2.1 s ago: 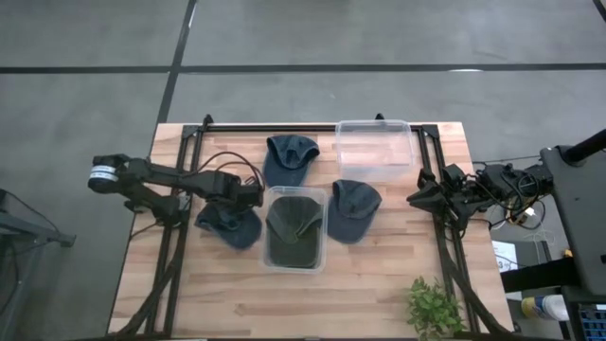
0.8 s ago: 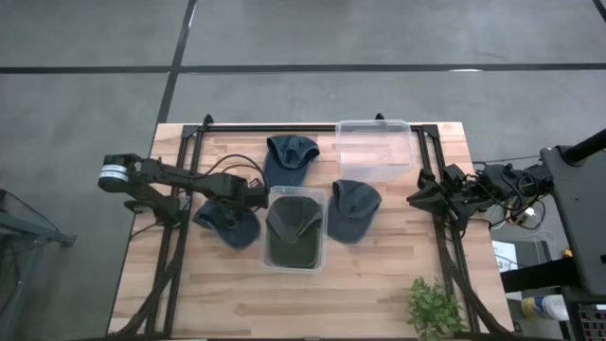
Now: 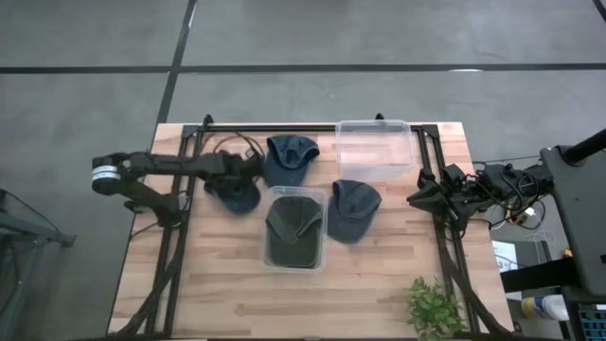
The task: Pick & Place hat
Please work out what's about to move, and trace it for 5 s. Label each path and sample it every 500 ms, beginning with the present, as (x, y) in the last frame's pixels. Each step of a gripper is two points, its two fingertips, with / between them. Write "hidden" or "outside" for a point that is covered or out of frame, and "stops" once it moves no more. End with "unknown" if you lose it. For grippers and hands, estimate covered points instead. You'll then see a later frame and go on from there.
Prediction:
dark teal-blue cap: (233, 189) (238, 173) (238, 171) (238, 171) (238, 171) (238, 171) (238, 171) (238, 171) (238, 171) (239, 170) (246, 157)
robot's left gripper: (246, 168)/(246, 168) (250, 153)/(251, 152) (247, 155)/(249, 153) (246, 153)/(248, 152) (246, 154)/(248, 152) (248, 153)/(255, 147) (228, 175)/(237, 169) (222, 190)/(230, 184) (224, 187)/(231, 180) (233, 180)/(237, 175) (241, 169)/(241, 169)

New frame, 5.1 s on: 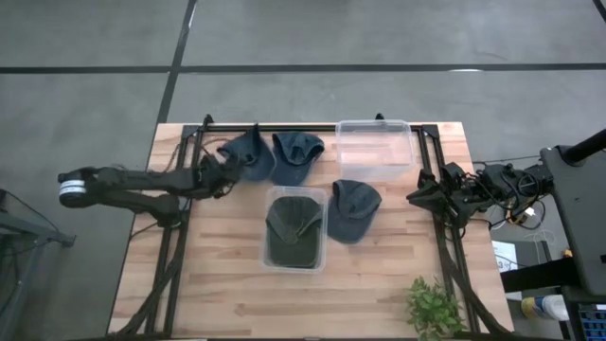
dark teal-blue cap: (248, 154) (254, 109) (261, 117) (243, 127) (283, 130) (324, 114) (365, 118) (370, 118) (373, 117) stops
robot's left gripper: (241, 163)/(241, 163) (237, 112)/(237, 112) (261, 131)/(261, 131) (242, 138)/(242, 138) (278, 140)/(278, 140) (310, 120)/(310, 120) (346, 125)/(346, 125) (348, 126)/(348, 126) stops
robot's right gripper: (409, 201)/(407, 199) (409, 202)/(407, 199) (409, 202)/(407, 199) (409, 202)/(407, 199) (409, 202)/(407, 199) (406, 184)/(405, 181) (413, 165)/(413, 160) (401, 148)/(410, 137) (396, 144)/(406, 135) (386, 140)/(397, 133) (394, 133)/(394, 133)

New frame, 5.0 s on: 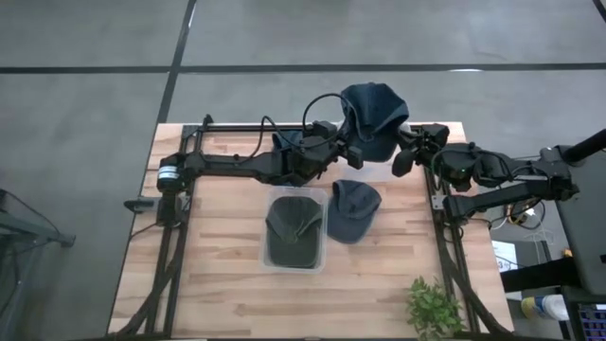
dark teal-blue cap: (374, 120) (375, 120) (379, 118) (376, 127) (372, 129) (370, 133) (375, 139) (375, 146) (374, 152) (374, 154) (371, 157)
robot's left gripper: (352, 128)/(353, 128) (350, 132)/(353, 134) (341, 130)/(344, 132) (313, 134)/(317, 137) (264, 135)/(268, 136) (254, 152)/(257, 154) (244, 163)/(246, 165) stops
robot's right gripper: (394, 133)/(394, 133) (399, 131)/(399, 131) (404, 127)/(404, 127) (407, 128)/(407, 128) (398, 121)/(398, 121) (384, 119)/(384, 118) (383, 122)/(383, 122) (379, 130)/(379, 130) (373, 136)/(373, 136) (373, 138)/(373, 137) (378, 139)/(379, 131)

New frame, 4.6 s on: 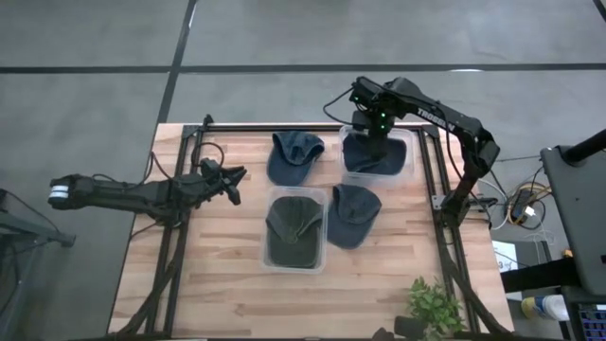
robot's left gripper: (244, 168)/(246, 170) (244, 168)/(246, 170) (244, 168)/(246, 170) (252, 186)/(252, 189) stops
robot's right gripper: (373, 140)/(373, 138) (379, 137)/(381, 127) (373, 146)/(379, 138) (377, 198)/(385, 193) (371, 232)/(382, 231) (363, 231)/(378, 232) (361, 224)/(374, 227) (363, 220)/(369, 222) (363, 221)/(364, 221) (383, 218)/(383, 218) (387, 208)/(388, 208)

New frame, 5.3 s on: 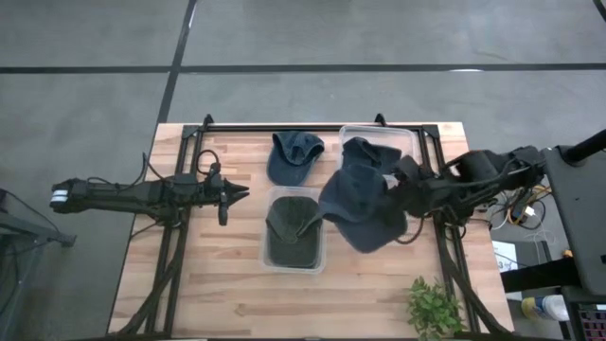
navy blue cap: (363, 207) (357, 199) (350, 191) (349, 181) (366, 161) (379, 146) (378, 149) (376, 154) (378, 160) stops
robot's right gripper: (382, 196)/(382, 196) (370, 186)/(370, 185) (378, 207)/(378, 207) (373, 172)/(373, 172) (379, 137)/(379, 137) (386, 129)/(386, 128) (378, 133)/(378, 133) (373, 140)/(373, 140) (375, 147)/(375, 147) (376, 151)/(377, 149) (385, 154)/(388, 146)

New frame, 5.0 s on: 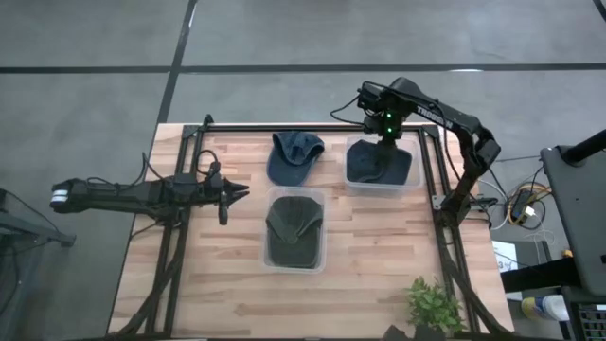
robot's left gripper: (248, 188)/(249, 192) (248, 188)/(249, 192) (248, 188)/(249, 192) (248, 188)/(249, 192) (249, 187)/(250, 191) (248, 185)/(249, 188) (251, 168)/(252, 171) (275, 146)/(276, 149) (281, 139)/(283, 141) stops
robot's right gripper: (385, 154)/(388, 146) (365, 149)/(365, 147) (365, 150)/(365, 150) (366, 156)/(366, 156) (358, 139)/(358, 139) (367, 135)/(367, 135) (378, 144)/(378, 144) (394, 153)/(394, 153) (399, 158)/(399, 158) stops

